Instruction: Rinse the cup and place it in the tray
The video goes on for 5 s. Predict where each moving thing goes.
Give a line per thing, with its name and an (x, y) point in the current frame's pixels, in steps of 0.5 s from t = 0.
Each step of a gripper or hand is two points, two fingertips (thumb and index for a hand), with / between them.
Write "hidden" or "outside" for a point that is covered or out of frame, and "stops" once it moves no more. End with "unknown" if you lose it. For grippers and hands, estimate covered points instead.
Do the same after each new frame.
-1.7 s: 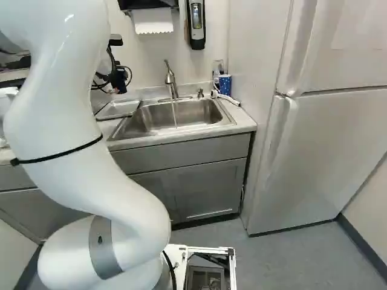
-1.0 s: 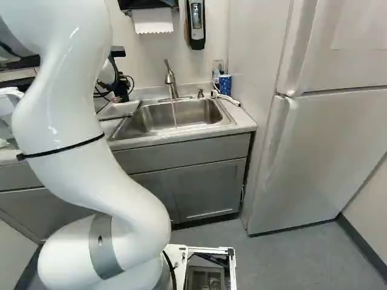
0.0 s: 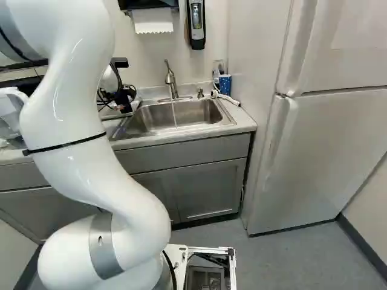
black robot gripper: (132, 93)/(114, 96) (136, 94)/(108, 97) (136, 89)/(104, 92) (134, 82)/(101, 86) (135, 74)/(102, 78) (140, 65)/(106, 68) (146, 57)/(111, 60) (155, 54)/(120, 56) (161, 51)/(126, 53) (166, 49)/(132, 50) (168, 49)/(138, 50)

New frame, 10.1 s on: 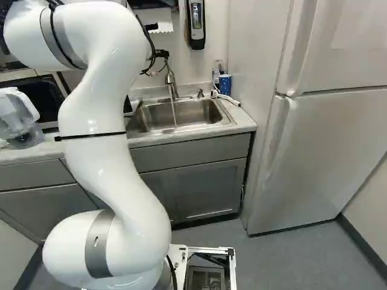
black robot gripper: (167, 55)/(140, 56) (168, 56)/(140, 57) (168, 58)/(140, 59) (168, 59)/(140, 60) (168, 59)/(139, 60) (167, 60)/(138, 61) (165, 60)/(135, 62) (163, 61)/(132, 63) (161, 63)/(129, 64) (160, 65)/(126, 67) (160, 70)/(124, 71)

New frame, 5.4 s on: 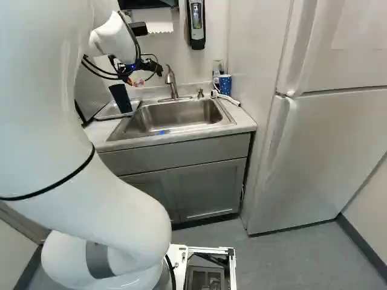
dark navy cup: (121, 98) (121, 98) (121, 98) (121, 98) (122, 98) (129, 95) (136, 92) (143, 89) (150, 87) (155, 85) (158, 83)
metal faucet handle: (169, 69) (169, 69) (169, 69) (169, 69) (170, 69) (175, 68) (180, 66) (185, 65) (190, 65) (193, 64) (194, 63)
black robot gripper: (161, 74)/(123, 75) (166, 80)/(128, 81) (172, 84)/(134, 87) (175, 86)/(137, 90) stops
human hand on the left: outside outside outside outside outside outside outside outside outside (378, 223)/(377, 231) (386, 227)/(384, 235)

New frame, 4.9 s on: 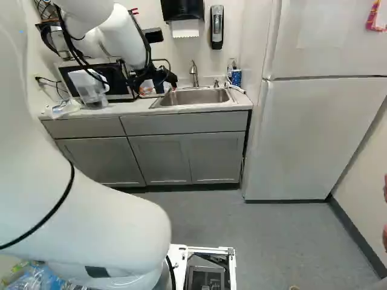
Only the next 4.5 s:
black robot gripper: (175, 86)/(137, 90) (175, 86)/(137, 90) (175, 86)/(137, 90) (178, 91)/(139, 95) (180, 96)/(141, 99) (182, 101)/(143, 104) (186, 114)/(147, 116) (189, 124)/(150, 126) (191, 132)/(152, 134) (192, 137)/(154, 139)

